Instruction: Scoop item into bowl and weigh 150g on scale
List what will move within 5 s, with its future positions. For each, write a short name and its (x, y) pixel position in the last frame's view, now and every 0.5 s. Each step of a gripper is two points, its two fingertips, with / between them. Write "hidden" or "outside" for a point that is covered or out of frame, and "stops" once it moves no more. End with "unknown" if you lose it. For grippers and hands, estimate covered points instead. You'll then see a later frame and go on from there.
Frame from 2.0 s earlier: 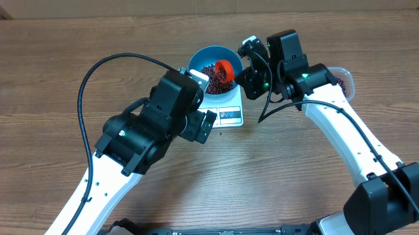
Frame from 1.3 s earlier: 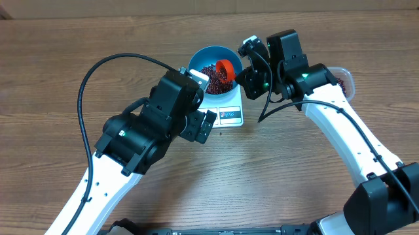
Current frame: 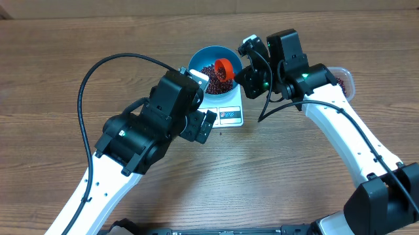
red scoop with blue handle: (229, 73) (230, 71) (231, 70) (231, 70) (231, 72) (231, 72) (232, 70) (232, 71) (268, 62) (319, 73) (337, 86)
robot's right gripper: (239, 77)/(239, 77) (239, 77)/(239, 77) (237, 75)/(237, 75) (238, 77)/(238, 77) (238, 80)/(238, 80) (240, 75)/(240, 75) (240, 75)/(240, 75) (240, 76)/(240, 76) (275, 64)/(275, 64) (330, 80)/(330, 80) (340, 88)/(340, 88)

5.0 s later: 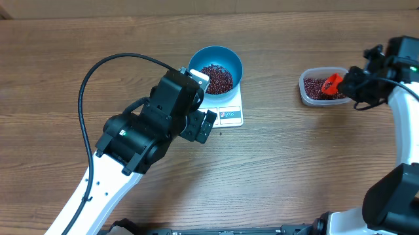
red scoop with blue handle: (337, 86) hidden hidden hidden (326, 97) (325, 98) (324, 98) hidden hidden hidden hidden
robot's right gripper: (340, 88)/(340, 88) (328, 85)/(328, 85) (332, 86)/(332, 86) (327, 89)/(327, 89) (325, 102)/(333, 111) (320, 102)/(340, 125) (311, 82)/(341, 97) (240, 104)/(268, 90) stops

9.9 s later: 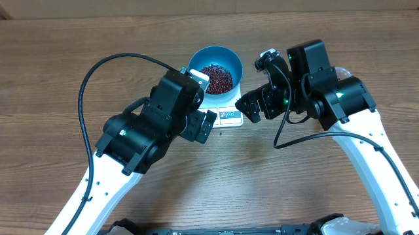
robot's left gripper: (173, 99)/(209, 116) (173, 99)/(209, 116) (173, 99)/(209, 116) (173, 99)/(209, 115) (173, 99)/(209, 115) (173, 99)/(209, 115) (173, 99)/(209, 115) (173, 99)/(209, 115) (165, 103)/(203, 120) (125, 134)/(163, 138) (130, 147)/(160, 147)
robot's right gripper: (239, 105)/(266, 90) (243, 103)/(271, 87) (268, 107)/(302, 89) (297, 132)/(335, 122) (295, 131)/(329, 124) (293, 134)/(326, 129) stops

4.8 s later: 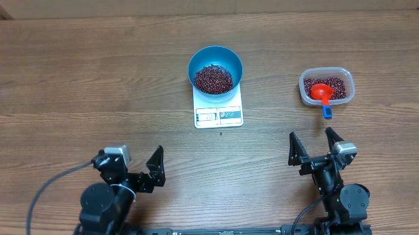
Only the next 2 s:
robot's left gripper: (128, 147)/(161, 148) (134, 140)/(163, 141) stops

